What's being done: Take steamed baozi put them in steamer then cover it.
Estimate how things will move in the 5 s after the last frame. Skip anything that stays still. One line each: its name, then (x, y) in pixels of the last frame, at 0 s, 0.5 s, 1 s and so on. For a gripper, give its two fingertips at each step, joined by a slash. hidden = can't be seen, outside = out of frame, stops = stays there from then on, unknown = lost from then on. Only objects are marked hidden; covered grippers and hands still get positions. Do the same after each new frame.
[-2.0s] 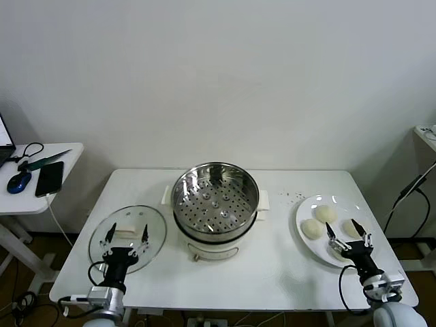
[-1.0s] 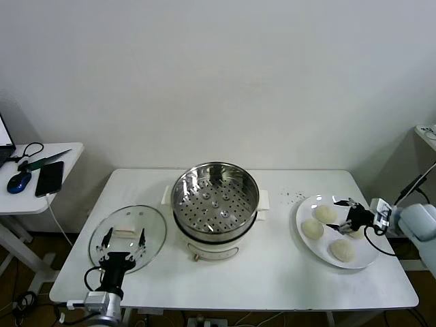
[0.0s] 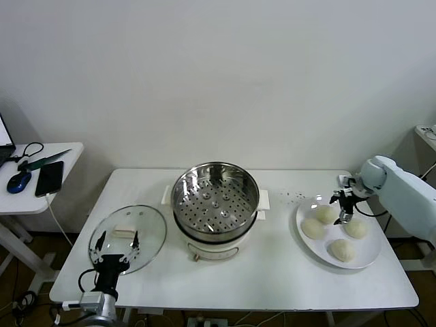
white baozi: (326, 214) (326, 214) (325, 214) (311, 197) (288, 169) (257, 164) (222, 175) (219, 183) stops
robot's left gripper: (106, 231)/(136, 231) (107, 234)/(137, 234) (106, 235)/(136, 235) (105, 235)/(135, 235) (107, 236)/(137, 236) (108, 238)/(138, 239) stops
robot's right gripper: (331, 204)/(334, 225) (326, 205)/(331, 225) (326, 207)/(330, 224) (321, 195)/(327, 212) (281, 154)/(295, 170) (228, 156)/(249, 164) (209, 177)/(230, 178) (206, 186)/(228, 186) (210, 174)/(234, 176) (261, 154)/(280, 171) (308, 190)/(317, 212)

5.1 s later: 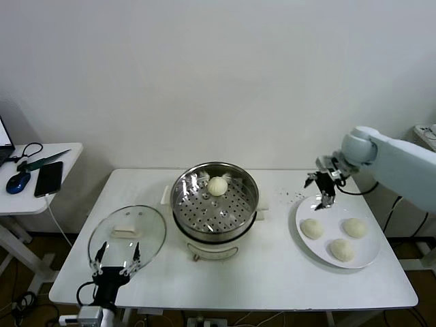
white baozi: (312, 228) (312, 228) (312, 228) (311, 220) (298, 186) (251, 159) (212, 173) (200, 189) (198, 197) (196, 204) (196, 204)
robot's left gripper: (107, 242)/(138, 242) (106, 245)/(137, 245) (107, 246)/(137, 247) (106, 247)/(137, 248) (112, 246)/(143, 247) (116, 245)/(147, 247) (116, 246)/(146, 249) (113, 247)/(144, 249) stops
robot's right gripper: (310, 197)/(318, 219) (314, 217)/(320, 239) (312, 220)/(316, 240) (313, 216)/(316, 234) (294, 167)/(297, 185) (240, 148)/(243, 167) (204, 173)/(208, 192) (197, 192)/(201, 211) (198, 192)/(202, 214) (233, 172)/(240, 195) (299, 190)/(308, 214)

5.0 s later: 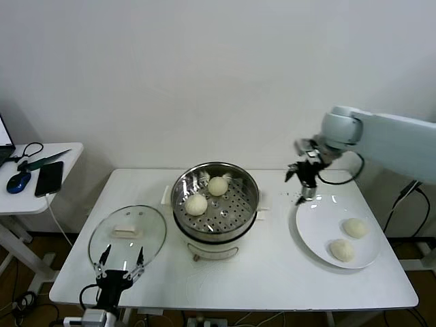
white baozi: (342, 250) (342, 250) (342, 250) (342, 250) (338, 241) (314, 200) (265, 173) (241, 196) (217, 219) stops
robot's left gripper: (111, 245)/(142, 247) (111, 248)/(142, 250) (112, 251)/(143, 253) (112, 254)/(143, 257) (113, 255)/(143, 257) (114, 257)/(145, 259) (110, 259)/(141, 261) (109, 261)/(140, 263) (110, 262)/(140, 264) (109, 263)/(140, 265) (111, 259)/(142, 261)
robot's right gripper: (299, 190)/(308, 214) (334, 225)/(344, 249) (342, 236)/(352, 260) (338, 239)/(347, 261) (336, 234)/(345, 253) (302, 182)/(319, 197) (240, 168)/(261, 176) (210, 203)/(232, 204) (206, 220)/(230, 219) (205, 210)/(233, 212) (245, 161)/(265, 179)

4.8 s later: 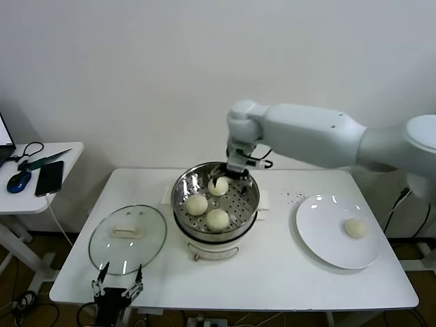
white baozi: (355, 228) (355, 228) (355, 228) (355, 228) (355, 228) (354, 228) (313, 192) (273, 157) (236, 170) (235, 185) (235, 198)
robot's left gripper: (110, 261)/(141, 263) (111, 257)/(142, 259) (113, 259)/(144, 261) (113, 260)/(144, 262) (113, 265)/(144, 266) (114, 263)/(145, 264) (120, 260)/(150, 262) (128, 262)/(158, 265) (129, 257)/(158, 261) stops
robot's right gripper: (221, 179)/(246, 190) (292, 163)/(304, 186) (343, 200)/(350, 223) (356, 216)/(361, 239) (353, 219)/(358, 240) (354, 219)/(358, 238) (325, 181)/(328, 200) (270, 149)/(272, 168) (237, 164)/(240, 184) (234, 185)/(238, 204) (236, 190)/(240, 210)

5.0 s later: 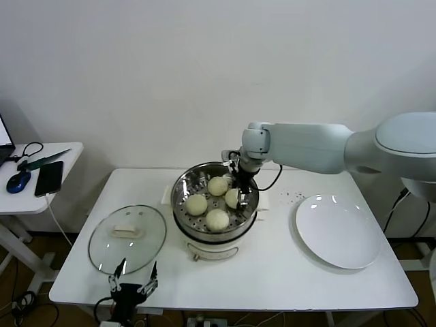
glass lid with white handle: (127, 240) (127, 240) (127, 240) (127, 240) (127, 240) (127, 240) (127, 240) (128, 240) (128, 239) (128, 239) (118, 235)
robot's left gripper: (126, 258)/(156, 261) (125, 258)/(155, 260) (122, 258)/(152, 260) (114, 247)/(145, 250) (100, 234)/(131, 241) (99, 223)/(117, 240) (113, 220)/(120, 238) (121, 216)/(126, 233) (121, 208)/(127, 224) (126, 211)/(129, 219) (121, 212)/(121, 213)
robot's right gripper: (236, 190)/(240, 210) (234, 183)/(238, 205) (236, 164)/(238, 187) (246, 144)/(238, 167) (273, 146)/(256, 162) (305, 173)/(284, 183) (320, 193)/(298, 201) (323, 200)/(301, 208) (320, 203)/(298, 211) stops

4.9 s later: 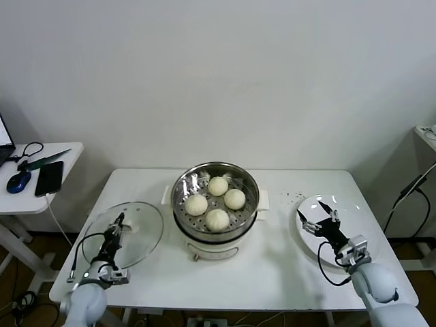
glass lid with white handle: (123, 236) (102, 231) (122, 211) (152, 195) (192, 191) (212, 196) (215, 198) stops
robot's left gripper: (123, 213)/(124, 214) (102, 205)/(103, 207) (102, 184)/(102, 186) (146, 165)/(147, 167) (190, 160)/(191, 162) (210, 167)/(210, 169) (216, 170)/(216, 172) (215, 171)/(215, 173) (214, 172)/(215, 174) (212, 168)/(213, 180) (195, 164)/(203, 184)
robot's right gripper: (318, 204)/(297, 213) (320, 203)/(298, 212) (319, 200)/(298, 209) (320, 200)/(299, 209) (324, 202)/(303, 211) (325, 202)/(304, 211) (326, 202)/(304, 210) (325, 202)/(304, 211) (327, 203)/(306, 211) (327, 202)/(306, 210) (330, 201)/(308, 209)

